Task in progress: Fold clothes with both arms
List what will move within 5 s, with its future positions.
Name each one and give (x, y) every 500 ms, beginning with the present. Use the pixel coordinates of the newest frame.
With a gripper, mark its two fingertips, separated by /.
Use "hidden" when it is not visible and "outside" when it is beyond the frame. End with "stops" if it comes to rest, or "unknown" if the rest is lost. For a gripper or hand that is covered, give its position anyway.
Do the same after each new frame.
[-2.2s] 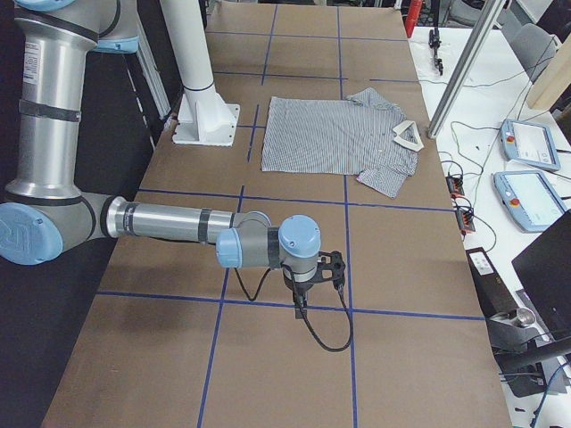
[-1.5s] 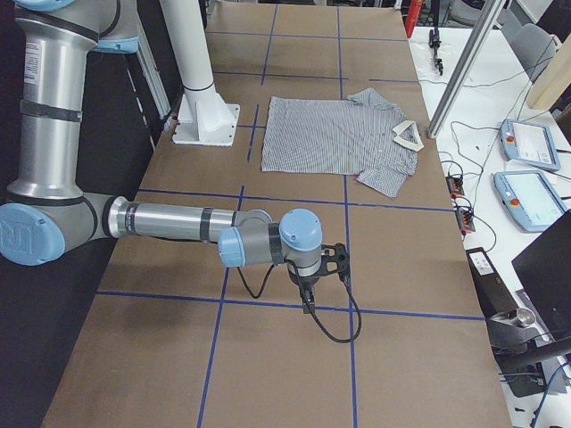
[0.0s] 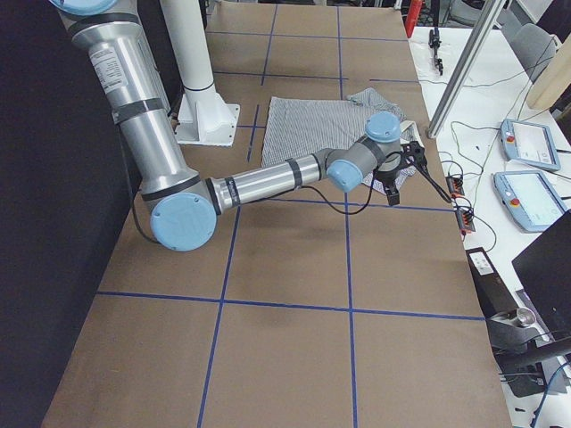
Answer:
robot's right gripper: (384, 180)/(392, 203) (398, 170)/(402, 188) (393, 181)/(395, 193) (392, 189)/(394, 199) (393, 191)/(395, 200) (393, 194)/(394, 203) (393, 193)/(394, 200) (394, 195)/(394, 195) (394, 177)/(394, 177) (389, 152)/(389, 152) (386, 146)/(386, 146)

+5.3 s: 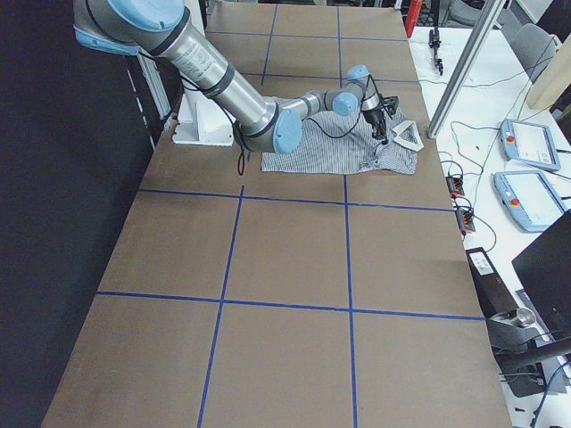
robot's left gripper: outside outside outside outside (364, 16)/(358, 23) (372, 53)/(371, 59) (371, 79)/(372, 86) (372, 87)/(372, 93) (372, 89)/(372, 94) stops
robot's right gripper: (386, 145)/(386, 145) (384, 143)/(384, 143) (384, 139)/(383, 143) (394, 130)/(395, 142) (408, 145)/(414, 160) (409, 178)/(419, 199) (407, 185)/(417, 206) stops

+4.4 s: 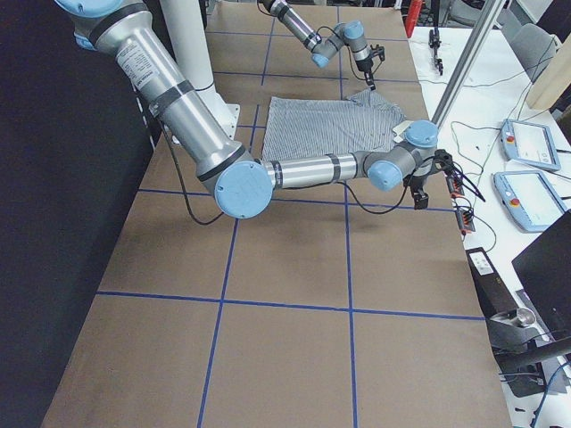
robot's left gripper: (373, 91)/(373, 92) (375, 91)/(375, 91) (373, 104)/(373, 104) (371, 112)/(371, 113) (370, 110)/(371, 113) (357, 95)/(357, 104) (327, 79)/(324, 86) (290, 81)/(288, 86) (278, 93)/(278, 98) stops
robot's right gripper: (406, 187)/(417, 208) (406, 187)/(417, 208) (406, 188)/(416, 209) (405, 187)/(415, 208) (402, 179)/(411, 199) (369, 157)/(376, 177) (314, 137)/(314, 158) (277, 140)/(273, 159) (271, 140)/(267, 158) stops

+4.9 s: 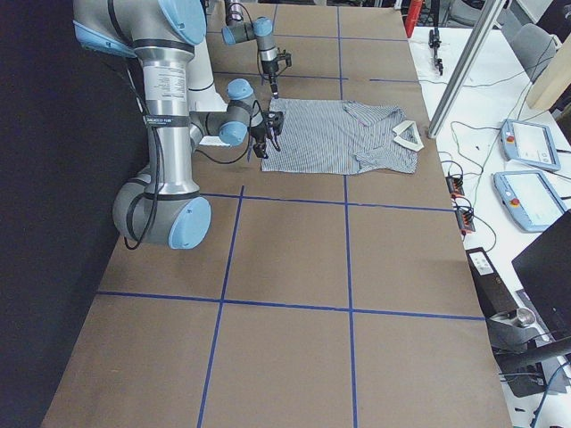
robot's right gripper: (271, 140)/(267, 158) (271, 140)/(267, 158) (271, 140)/(267, 158) (272, 139)/(268, 157) (276, 132)/(272, 150) (280, 134)/(277, 152) (281, 131)/(281, 149) (285, 139)/(283, 156) (281, 153)/(276, 168) (275, 162)/(271, 173) (271, 163)/(267, 171)

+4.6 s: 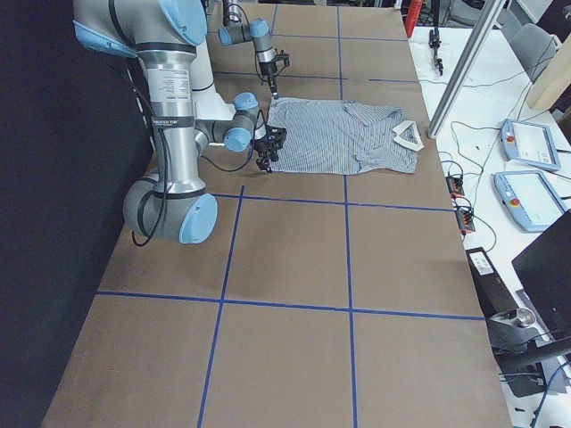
striped polo shirt: (339, 137) (339, 137) (340, 136) (340, 135) (335, 134) (329, 132) (325, 130) (329, 131) stops
robot's left gripper: (277, 101)/(277, 101) (277, 101)/(277, 101) (277, 101)/(277, 101) (276, 98)/(276, 98) (262, 66)/(262, 66) (264, 47)/(264, 47) (301, 52)/(301, 52) (336, 60)/(336, 60) (353, 79)/(353, 79) (357, 86)/(357, 86) (355, 86)/(355, 88)
robot's right gripper: (274, 162)/(270, 173) (270, 163)/(267, 171) (267, 167)/(267, 167) (265, 158)/(265, 158) (256, 131)/(256, 131) (257, 113)/(257, 114) (296, 109)/(296, 109) (336, 119)/(336, 119) (367, 143)/(367, 143) (374, 157)/(374, 157) (371, 157)/(370, 163)

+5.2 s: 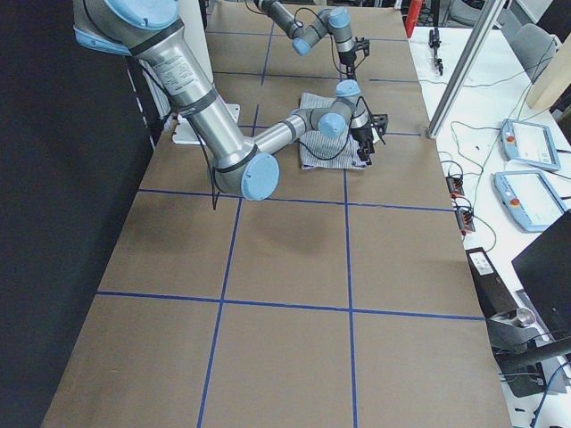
striped polo shirt: (333, 132) (333, 132) (333, 132) (333, 132) (333, 132) (333, 132) (333, 132) (333, 130) (334, 126) (338, 122) (346, 119)
robot's left gripper: (354, 84)/(354, 88) (341, 78)/(339, 87) (312, 86)/(312, 92) (303, 95)/(303, 98) (301, 98)/(301, 100) (300, 98)/(300, 100) (301, 98)/(301, 101) (302, 99)/(302, 99) (310, 95)/(310, 95) (339, 87)/(339, 87) (364, 89)/(364, 89)
robot's right gripper: (372, 154)/(370, 165) (374, 160)/(375, 176) (373, 163)/(375, 182) (373, 163)/(375, 182) (373, 164)/(375, 183) stops

